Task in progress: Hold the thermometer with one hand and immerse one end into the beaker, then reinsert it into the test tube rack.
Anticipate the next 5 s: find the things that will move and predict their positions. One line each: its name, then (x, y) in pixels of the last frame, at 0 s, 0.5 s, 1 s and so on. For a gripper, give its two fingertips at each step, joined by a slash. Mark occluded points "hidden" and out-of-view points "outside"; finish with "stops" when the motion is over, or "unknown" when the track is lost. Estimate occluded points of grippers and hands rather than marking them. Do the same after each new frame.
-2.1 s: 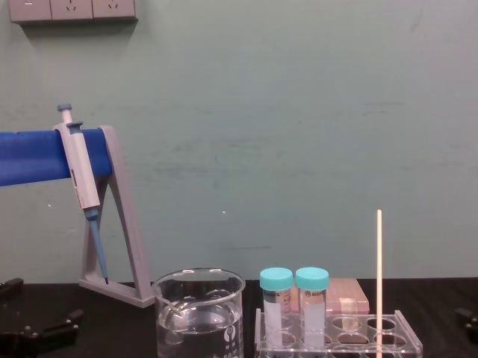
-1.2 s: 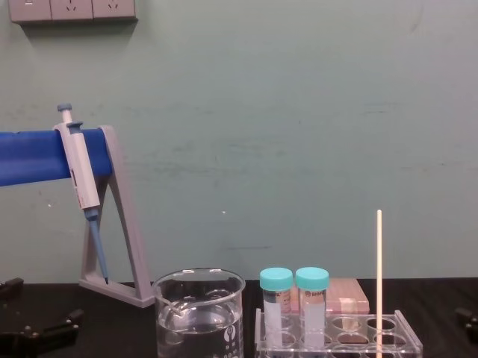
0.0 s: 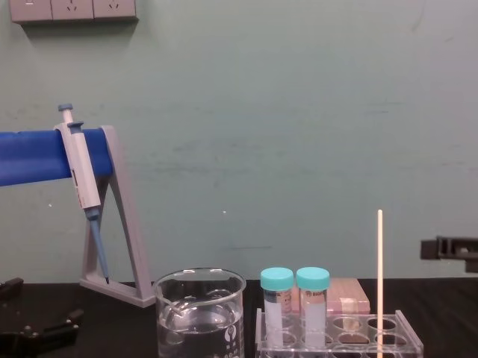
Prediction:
thin wooden stick (thermometer): (379, 304) (379, 304) (379, 304) (379, 304) (384, 305) (387, 300) (388, 270) (382, 197) (364, 93) (255, 81) (208, 152)
right black gripper: (423, 250)/(468, 266) (379, 233)/(421, 255) (352, 247)/(396, 269) (348, 255)/(386, 272) (359, 265)/(377, 273) (367, 266)/(371, 268) (364, 241)/(369, 242) (354, 171)/(358, 171) (332, 66)/(337, 66) (229, 47)/(233, 48) (180, 128)/(185, 128)

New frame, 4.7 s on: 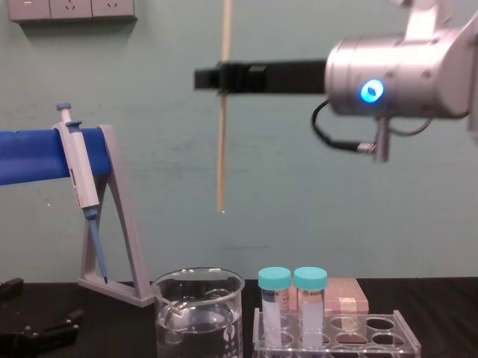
thin wooden stick (thermometer): (223, 105) (198, 183) (191, 238) (194, 255) stops
right black gripper: (196, 79)/(200, 80) (170, 161)/(176, 160) (163, 215)/(169, 212) (166, 230)/(173, 227) stops

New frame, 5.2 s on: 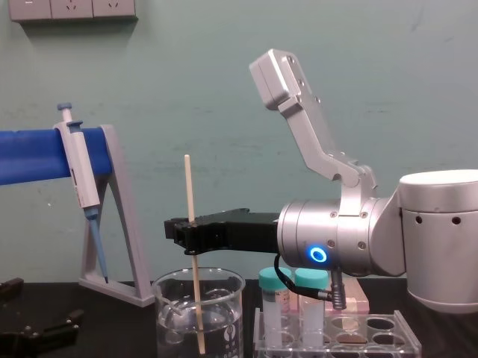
thin wooden stick (thermometer): (194, 254) (195, 253) (196, 252) (214, 216) (257, 126) (333, 103) (378, 139) (386, 184) (389, 220) (385, 244) (382, 267)
right black gripper: (166, 230)/(173, 226) (167, 229)/(174, 225) (168, 227)/(174, 224) (185, 191)/(192, 189) (228, 101)/(234, 101) (305, 82)/(310, 82) (349, 119)/(354, 119) (357, 162)/(363, 161) (360, 197)/(366, 195) (357, 218)/(363, 216) (354, 240)/(360, 237)

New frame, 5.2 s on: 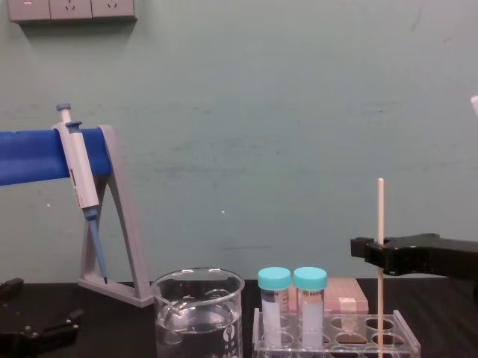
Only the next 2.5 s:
thin wooden stick (thermometer): (380, 277) (374, 286) (361, 294) (355, 295) stops
right black gripper: (353, 248)/(359, 245) (349, 258)/(361, 254) (340, 263)/(367, 256) (344, 240)/(385, 232) (401, 250)/(456, 241) (401, 291)/(459, 282)

